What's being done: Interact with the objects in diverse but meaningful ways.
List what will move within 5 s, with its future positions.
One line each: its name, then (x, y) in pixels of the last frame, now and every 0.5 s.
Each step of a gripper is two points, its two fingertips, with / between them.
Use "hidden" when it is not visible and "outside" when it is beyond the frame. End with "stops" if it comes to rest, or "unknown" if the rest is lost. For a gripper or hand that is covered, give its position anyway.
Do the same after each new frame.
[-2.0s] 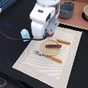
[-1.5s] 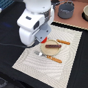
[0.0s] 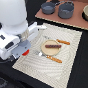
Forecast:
red tomato: (24, 51) (23, 54) (22, 56) (22, 57) (21, 58) stops
gripper: (20, 51)/(24, 48) (19, 54)/(23, 51) (19, 57)/(22, 54) (18, 58)/(22, 55) (18, 58)/(22, 55) (17, 57)/(21, 53) (15, 48)/(19, 45) (15, 38)/(19, 35) (19, 31)/(21, 28) (22, 26)/(22, 23) (24, 24)/(24, 21)

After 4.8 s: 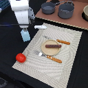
gripper: (24, 24)/(23, 21) (24, 24)/(24, 21) (23, 25)/(22, 22) (24, 26)/(23, 23) (25, 27)/(24, 24) (25, 29)/(25, 26) (25, 31)/(24, 28) (25, 33)/(24, 30) (25, 34)/(24, 31) (25, 35)/(24, 32) (25, 35)/(24, 32)

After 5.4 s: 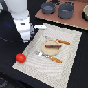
light blue cup: hidden (26, 30) (28, 21) (36, 19) (41, 22) (43, 29) hidden (41, 45) (38, 53) (37, 58) (37, 62)
gripper: (25, 35)/(24, 32) (25, 28)/(24, 25) (27, 18)/(27, 15) (35, 16)/(34, 13) (41, 19)/(40, 17) (43, 27)/(42, 23) (43, 36)/(42, 32) (39, 44)/(39, 40) (37, 52)/(37, 48) (37, 58)/(37, 54) (37, 61)/(37, 57)

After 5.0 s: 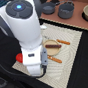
gripper: (37, 61)/(37, 57) (37, 62)/(37, 57) (37, 62)/(37, 58) (37, 62)/(37, 57) (39, 61)/(39, 57) (42, 58)/(43, 54) (46, 55)/(46, 51) (50, 51)/(50, 47) (53, 47)/(53, 43) (53, 45)/(53, 42) (52, 46)/(52, 42)

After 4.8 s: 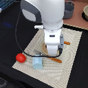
brown sausage: (53, 46) (53, 46) (53, 46) (53, 46) (55, 44) (59, 37) (66, 23) (68, 11) (66, 2) hidden hidden
gripper: (52, 46)/(52, 42) (51, 47)/(52, 43) (52, 46)/(52, 42) (52, 45)/(52, 42) (52, 45)/(53, 42) (59, 38)/(59, 35) (66, 23)/(65, 19) (68, 10)/(67, 7) (66, 1)/outside outside outside

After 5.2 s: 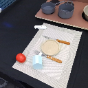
brown sausage: hidden hidden hidden (66, 1) (66, 2) (66, 4) hidden (67, 12) stops
gripper: outside outside outside outside (66, 1)/outside (66, 2)/(64, 0) (66, 4)/(64, 2) (66, 4)/(64, 2) outside outside outside

